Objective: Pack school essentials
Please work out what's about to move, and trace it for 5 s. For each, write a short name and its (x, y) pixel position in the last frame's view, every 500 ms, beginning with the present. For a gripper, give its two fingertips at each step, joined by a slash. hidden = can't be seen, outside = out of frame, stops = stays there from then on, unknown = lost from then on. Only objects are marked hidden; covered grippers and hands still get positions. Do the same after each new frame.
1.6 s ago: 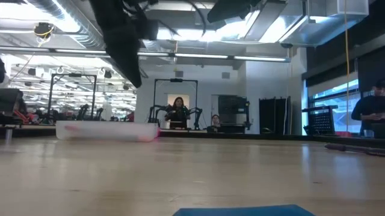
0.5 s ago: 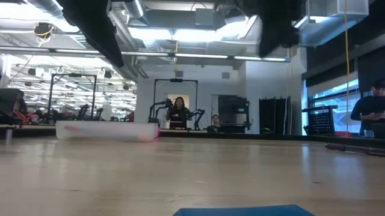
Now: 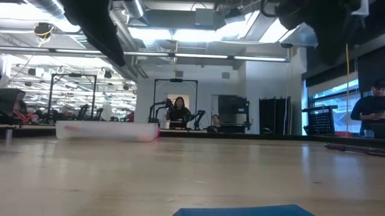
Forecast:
dark pen: (360, 149) (360, 149) (360, 149) (360, 149) (360, 149) (360, 149) (360, 149) (355, 149) (325, 133) (270, 96) (243, 76)
robot's left gripper: (124, 66)/(122, 58) (124, 65)/(122, 57) (124, 65)/(122, 57) (124, 66)/(122, 57) (124, 66)/(122, 57) (124, 66)/(122, 57) (124, 65)/(122, 56) (124, 65)/(122, 56) (124, 65)/(122, 56) (118, 66)/(115, 56) (91, 77)/(105, 81)
robot's right gripper: (327, 64)/(330, 66) (347, 61)/(349, 62) (341, 63)/(343, 64) (350, 72)/(354, 73) (381, 129)/outside (381, 147)/outside outside outside (353, 146)/(355, 146) (278, 100)/(280, 101) (250, 81)/(251, 82)

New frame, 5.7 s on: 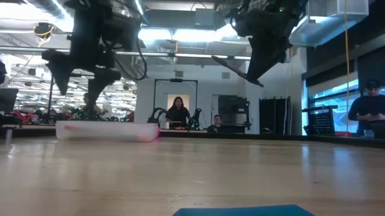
dark pen: (238, 71) (237, 71) (236, 70) (235, 70) (234, 69) (234, 68) (231, 67) (199, 52) (175, 77) (169, 101) (168, 108)
translucent plastic pencil box: (108, 131) (113, 131) (122, 131) (130, 131) (136, 132) (142, 132) (147, 132) stops
robot's left gripper: (64, 93)/(90, 104) (45, 99)/(71, 114) (53, 107)/(78, 120) (72, 112)/(95, 121) (70, 112)/(95, 121) (81, 114)/(105, 121) (105, 111)/(126, 115) (113, 80)/(132, 75) (113, 64)/(129, 53) stops
robot's right gripper: (248, 80)/(250, 82) (246, 79)/(247, 80) (245, 79)/(247, 80) (245, 79)/(247, 80) (245, 79)/(247, 80) (245, 79)/(247, 80) (239, 75)/(241, 77) (205, 58)/(206, 60) (181, 93)/(182, 93) (179, 124)/(180, 123) (178, 125)/(180, 125)

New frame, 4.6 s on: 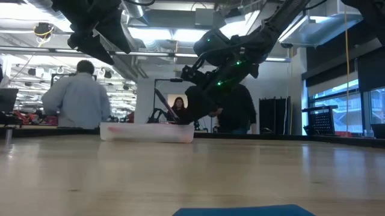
robot's left gripper: (113, 64)/(129, 53) (113, 64)/(129, 53) (113, 64)/(129, 54) (113, 64)/(128, 54) (112, 63)/(117, 50) (122, 68)/(123, 52) (147, 43)/(133, 23) stops
robot's right gripper: (179, 125)/(180, 124) (179, 126)/(180, 125) (178, 126)/(181, 126) (193, 95)/(193, 95) (232, 50)/(226, 54) (314, 50)/(310, 58) outside outside outside outside outside

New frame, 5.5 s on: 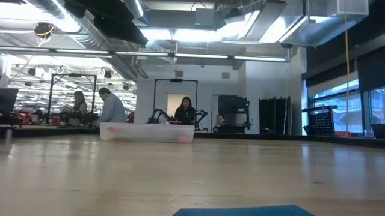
robot's right gripper: outside outside outside outside outside outside outside outside outside outside (308, 114)/(319, 122)

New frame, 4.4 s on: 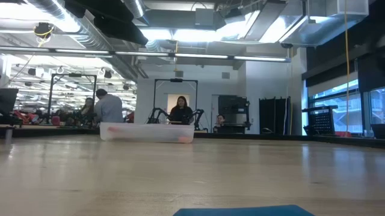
translucent plastic pencil box: (147, 132) (147, 132) (147, 132) (147, 132) (147, 132) (151, 132) (158, 133) (161, 133) stops
yellow and green pack: hidden (345, 116) (236, 77) (196, 69) (176, 90) (176, 108) (182, 115) (183, 116) (183, 117) (184, 119) (185, 121)
robot's left gripper: (147, 43)/(133, 23) (147, 43)/(133, 23) (147, 43)/(134, 24) (142, 24)/outside (136, 31)/(141, 17) (138, 36)/(146, 25) (138, 36)/(146, 25) (137, 38)/(146, 27) (138, 43)/(148, 35) stops
robot's right gripper: outside (338, 125)/(349, 131) (229, 79)/(240, 89) (191, 66)/(198, 71) (169, 95)/(174, 93) (171, 112)/(174, 108) (180, 120)/(181, 116) (182, 122)/(183, 118) (182, 122)/(183, 118) (181, 121)/(182, 117) (184, 123)/(184, 119)

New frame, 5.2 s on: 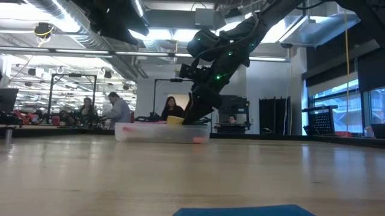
robot's left gripper: (138, 43)/(148, 35) (138, 43)/(148, 35) (138, 44)/(148, 35) (138, 44)/(148, 35) (135, 40)/(123, 7) (145, 63)/(103, 20) (172, 96)/(149, 72) (187, 52)/outside (218, 44)/outside (227, 136)/(247, 144) (228, 147)/(247, 186)
robot's right gripper: (184, 124)/(183, 118) (188, 89)/(186, 94) (233, 53)/(208, 70) (268, 26)/(231, 52) (280, 20)/(237, 48) (282, 8)/(241, 41) outside/(246, 8) outside/(251, 7) outside/(260, 9) outside/(261, 2) outside/(261, 2)

